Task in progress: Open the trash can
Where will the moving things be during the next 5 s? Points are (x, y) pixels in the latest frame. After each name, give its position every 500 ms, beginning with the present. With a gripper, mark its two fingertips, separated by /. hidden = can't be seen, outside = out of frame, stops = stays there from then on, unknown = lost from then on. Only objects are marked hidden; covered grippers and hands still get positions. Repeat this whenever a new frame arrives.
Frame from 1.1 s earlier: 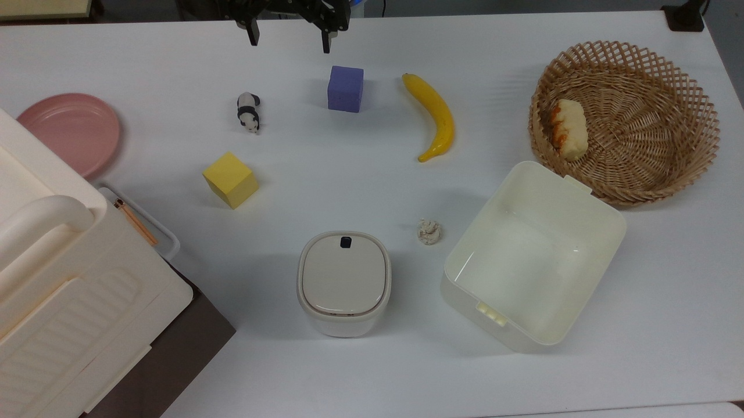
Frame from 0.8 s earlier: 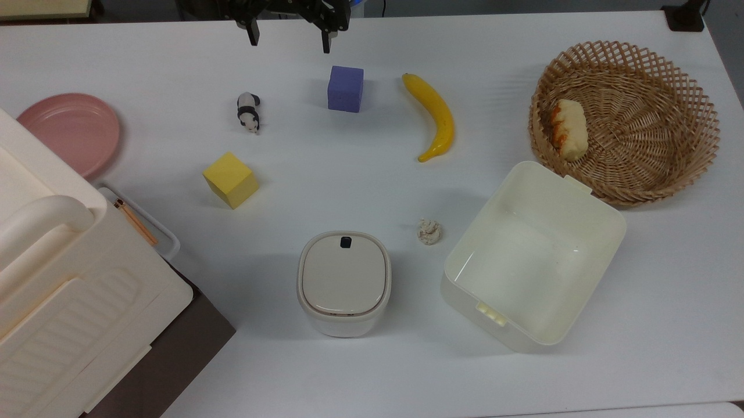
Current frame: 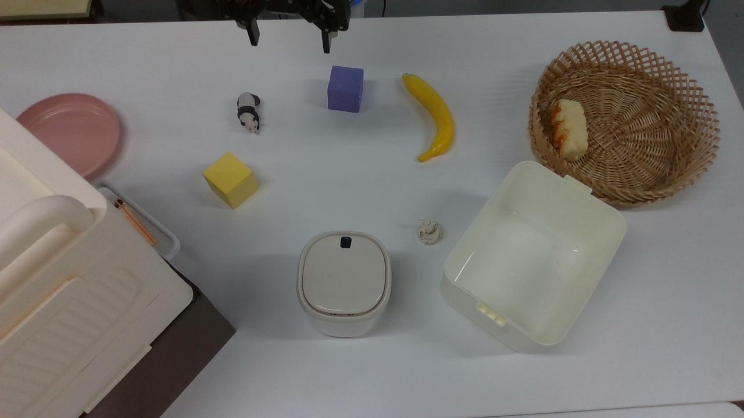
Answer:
gripper: (260, 44)/(325, 50) (262, 45)/(327, 51) (262, 45)/(325, 51) (293, 56)/(307, 56) (333, 67)/(334, 67) (342, 121)/(343, 121) (340, 199)/(341, 199) (347, 233)/(348, 232) (352, 245)/(353, 245) (348, 244)/(348, 244) (324, 111)/(333, 111)

